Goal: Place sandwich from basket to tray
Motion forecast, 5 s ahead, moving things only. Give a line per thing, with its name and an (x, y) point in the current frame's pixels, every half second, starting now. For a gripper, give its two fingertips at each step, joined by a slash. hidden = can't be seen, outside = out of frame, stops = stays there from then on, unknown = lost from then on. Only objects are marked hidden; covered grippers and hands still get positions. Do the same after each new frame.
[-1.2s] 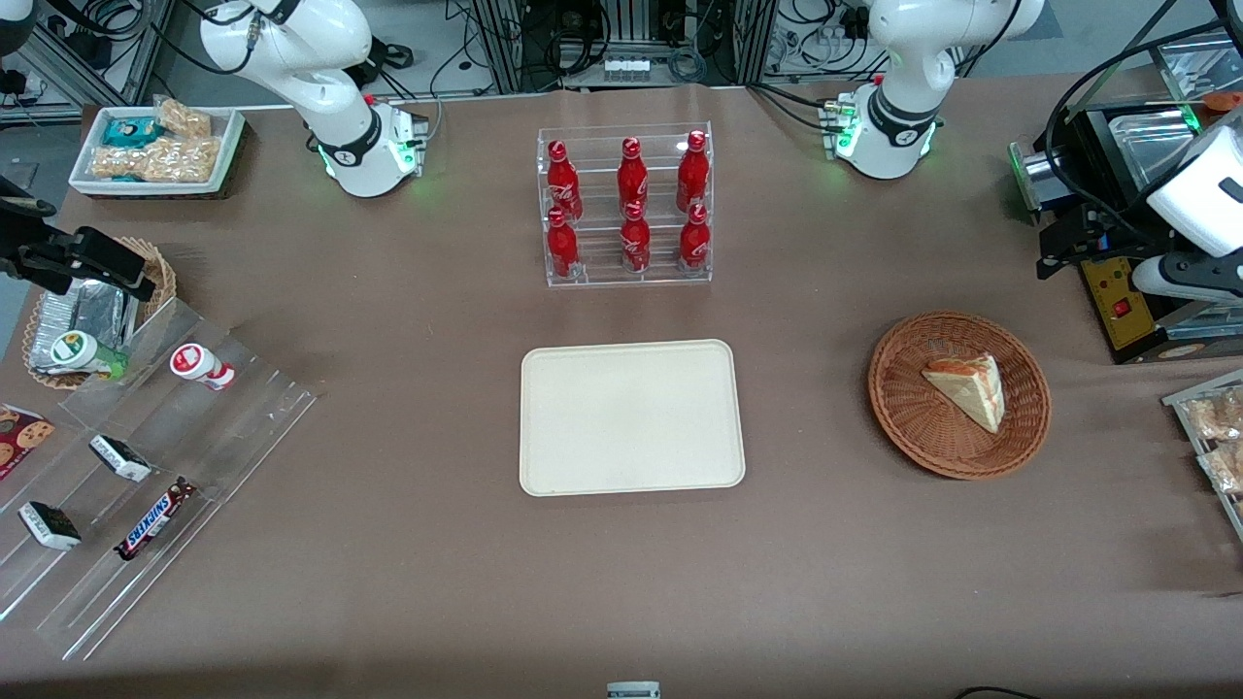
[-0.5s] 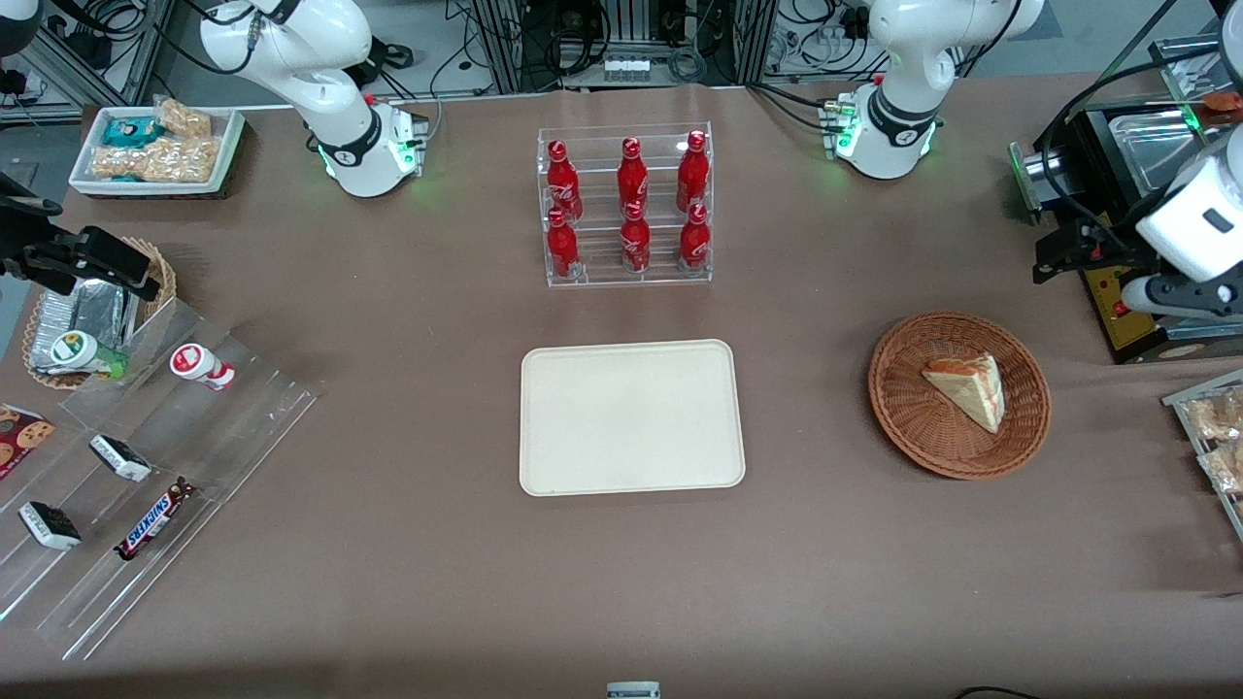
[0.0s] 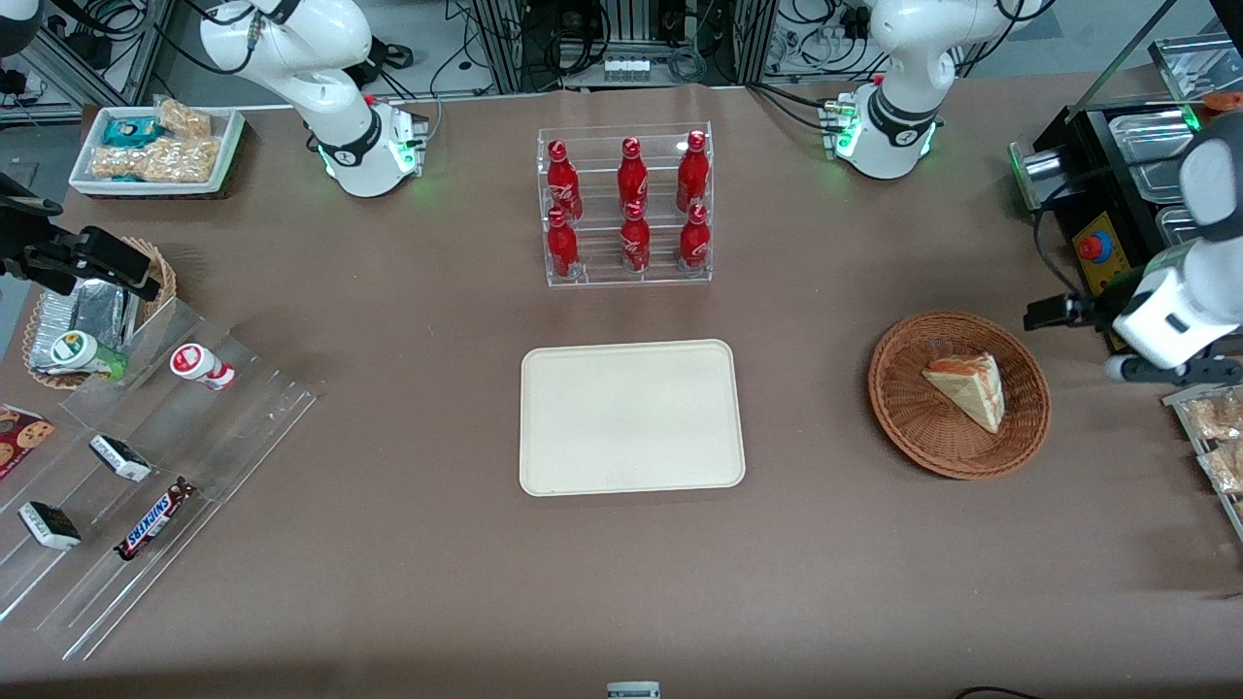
triangular sandwich: (969, 388) (969, 388) (969, 388) (969, 388) (969, 395) (886, 402) (783, 409) (686, 415) (638, 416) (628, 412) (625, 407)
gripper: (1029, 323)/(1094, 324) (993, 355)/(1049, 348) (986, 391)/(1019, 352) (971, 398)/(992, 355) (971, 395)/(977, 377) (944, 396)/(949, 387) (793, 388)/(802, 385) (686, 397)/(694, 396) (635, 396)/(643, 394) (628, 392)/(636, 390) (605, 391)/(642, 383)

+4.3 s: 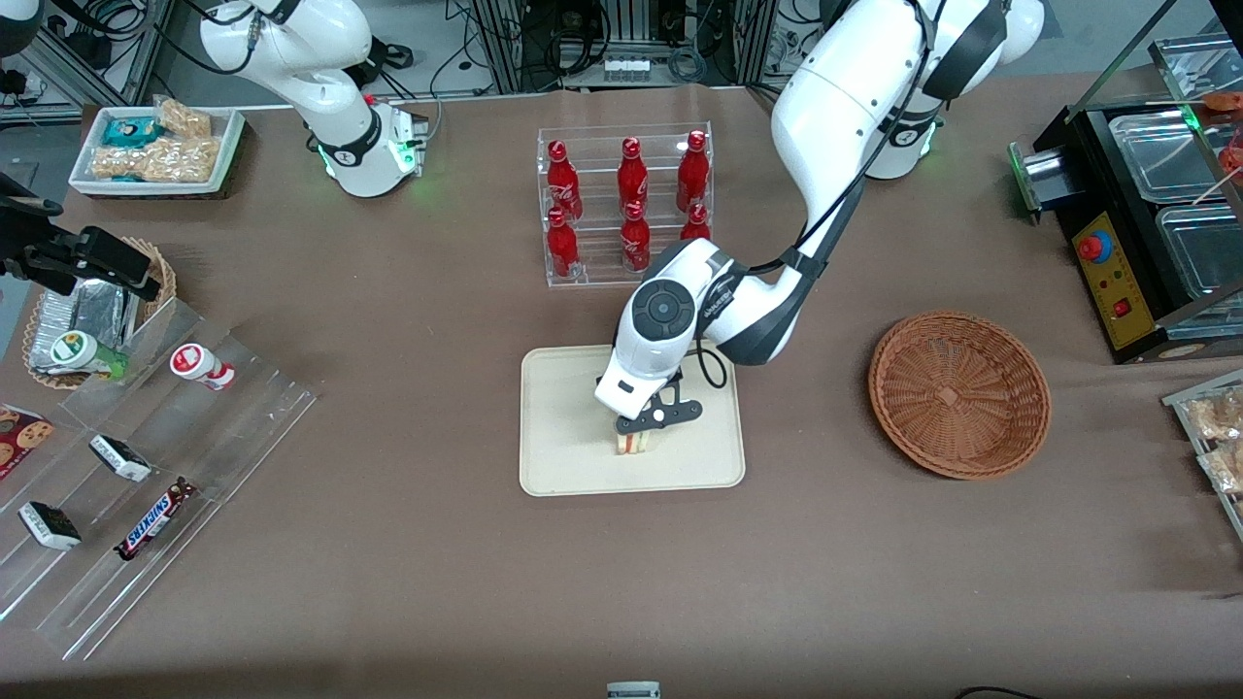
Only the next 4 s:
gripper: (631, 395)/(638, 393) (613, 386)/(637, 382) (599, 403)/(653, 392) (723, 408)/(780, 386) (896, 393)/(959, 377) (968, 340)/(1038, 332) (1015, 318)/(1089, 312) (1026, 299)/(1102, 293) (1044, 298)/(1121, 291)

